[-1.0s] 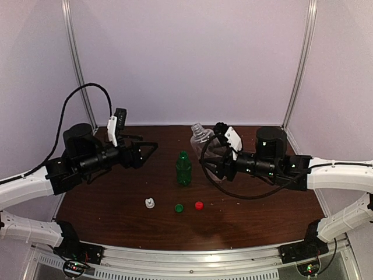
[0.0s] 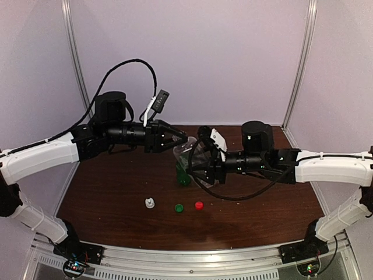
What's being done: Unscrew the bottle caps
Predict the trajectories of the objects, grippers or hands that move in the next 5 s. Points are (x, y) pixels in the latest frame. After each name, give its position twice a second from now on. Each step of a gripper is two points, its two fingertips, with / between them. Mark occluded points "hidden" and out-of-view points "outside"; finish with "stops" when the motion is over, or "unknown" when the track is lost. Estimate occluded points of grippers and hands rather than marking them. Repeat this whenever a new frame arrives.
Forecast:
large clear plastic bottle: (195, 162) (194, 164) (175, 169) (164, 174) (163, 174) stops
robot's left gripper: (185, 136)/(187, 139) (186, 138)/(188, 141) (169, 150)/(174, 153) (162, 154)/(168, 156) (162, 155)/(168, 157) (157, 153)/(168, 157) (150, 143)/(168, 149) (138, 127)/(159, 134) (115, 119)/(136, 123) (110, 119)/(131, 124) (105, 122)/(126, 128)
robot's right gripper: (187, 170)/(192, 157) (186, 173)/(195, 153) (188, 169)/(200, 151) (191, 166)/(207, 150) (193, 167)/(210, 152) (194, 167)/(210, 151) (199, 161)/(217, 147) (214, 144)/(235, 137) (228, 129)/(251, 125) (234, 121)/(257, 115) (237, 123)/(260, 116)

